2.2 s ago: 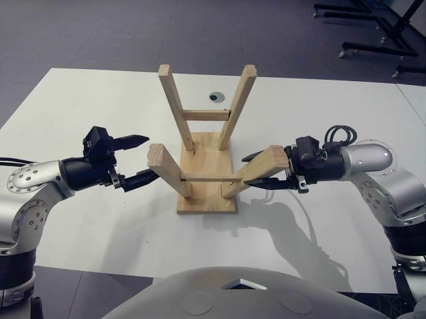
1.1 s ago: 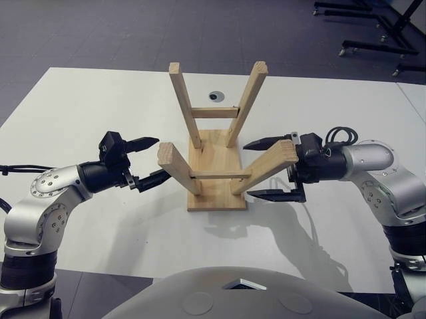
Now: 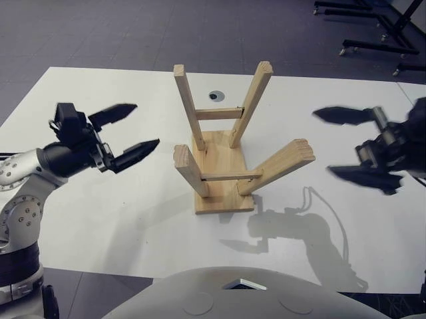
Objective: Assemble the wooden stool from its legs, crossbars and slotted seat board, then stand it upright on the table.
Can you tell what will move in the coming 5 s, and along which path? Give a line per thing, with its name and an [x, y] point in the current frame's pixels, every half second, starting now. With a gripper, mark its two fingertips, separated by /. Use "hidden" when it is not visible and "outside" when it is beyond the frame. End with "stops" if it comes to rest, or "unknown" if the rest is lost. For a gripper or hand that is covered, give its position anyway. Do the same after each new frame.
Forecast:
wooden stool: [232, 149] [232, 149] [228, 148] [224, 147] [224, 145] [224, 142] [225, 142] [228, 140] [236, 134] [242, 132] [242, 132]
left gripper: [137, 106]/[160, 140] [131, 49]/[170, 77] [134, 46]/[176, 68] [157, 24]/[210, 39] [178, 36]/[227, 49] [156, 96]/[185, 115] [138, 116]/[167, 135] [169, 127]/[194, 154] [168, 123]/[193, 152] [162, 121]/[183, 152] [164, 120]/[182, 154]
right gripper: [313, 113]/[328, 168] [340, 8]/[371, 66] [289, 37]/[301, 97] [301, 31]/[316, 67] [337, 0]/[377, 16] [342, 31]/[367, 54] [326, 111]/[311, 136] [273, 155]/[256, 182] [289, 140]/[265, 160] [298, 143]/[271, 163] [259, 167]/[239, 191]

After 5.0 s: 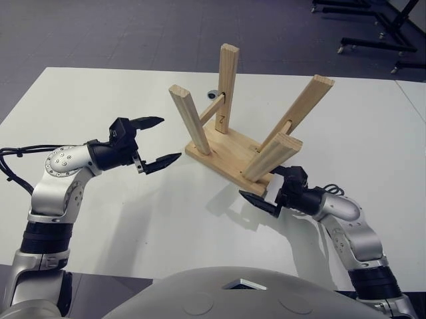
wooden stool: [242, 132] [240, 137] [239, 142] [230, 149] [217, 158] [216, 159] [218, 159] [221, 179] [217, 197] [213, 199] [210, 196]
left gripper: [164, 120]/[182, 154] [167, 126]/[182, 161] [169, 133]/[183, 168] [171, 150]/[181, 187] [173, 174]/[178, 212] [174, 181]/[180, 198] [176, 184]/[182, 197] [175, 207]/[180, 221] [170, 221]/[174, 237] [168, 215]/[170, 225] [167, 203]/[170, 213]
right gripper: [259, 167]/[239, 191] [261, 172]/[247, 189] [264, 177]/[255, 188] [260, 181]/[254, 190] [251, 184]/[246, 195] [250, 184]/[245, 196] [254, 184]/[249, 196] [262, 203]/[258, 217] [264, 218]/[260, 232] [260, 212]/[255, 225] [253, 207]/[250, 222]

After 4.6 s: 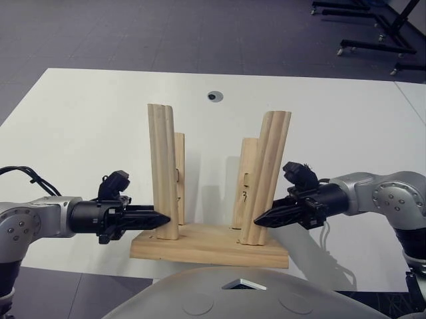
wooden stool: [212, 198] [209, 196] [208, 195] [208, 195] [208, 194] [207, 194] [210, 196] [211, 193] [217, 178] [226, 168] [227, 177]
left gripper: [168, 211]/[170, 219] [167, 201]/[170, 212] [148, 191]/[153, 213] [144, 215]/[148, 255] [155, 232]/[158, 271] [159, 232]/[162, 257] [156, 238]/[159, 256] [153, 239]/[157, 257] [150, 227]/[154, 241] [148, 214]/[155, 226] [158, 218]/[161, 240]
right gripper: [258, 209]/[254, 222] [252, 207]/[249, 222] [272, 198]/[274, 216] [279, 209]/[282, 238] [267, 225]/[266, 253] [258, 231]/[255, 251] [267, 232]/[264, 249] [280, 223]/[278, 239] [295, 205]/[293, 221] [311, 198]/[309, 216] [314, 202]/[312, 228]

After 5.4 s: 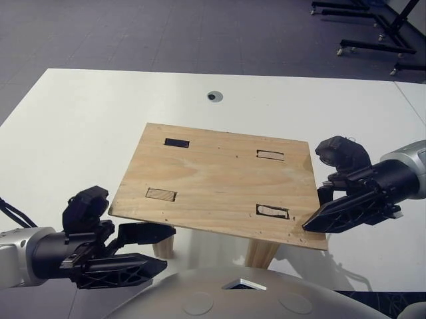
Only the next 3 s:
wooden stool: [222, 191] [219, 187] [199, 166] [204, 144] [206, 123] [205, 102] [204, 85]
left gripper: [176, 231]/[167, 265] [176, 226]/[174, 265] [177, 209]/[179, 244] [172, 185]/[180, 214] [166, 155]/[182, 179] [161, 124]/[185, 142] [156, 100]/[187, 114]
right gripper: [306, 201]/[302, 227] [291, 185]/[283, 211] [266, 148]/[258, 168] [297, 99]/[285, 113] [286, 96]/[271, 113] [261, 105]/[243, 126] [240, 112]/[220, 137]

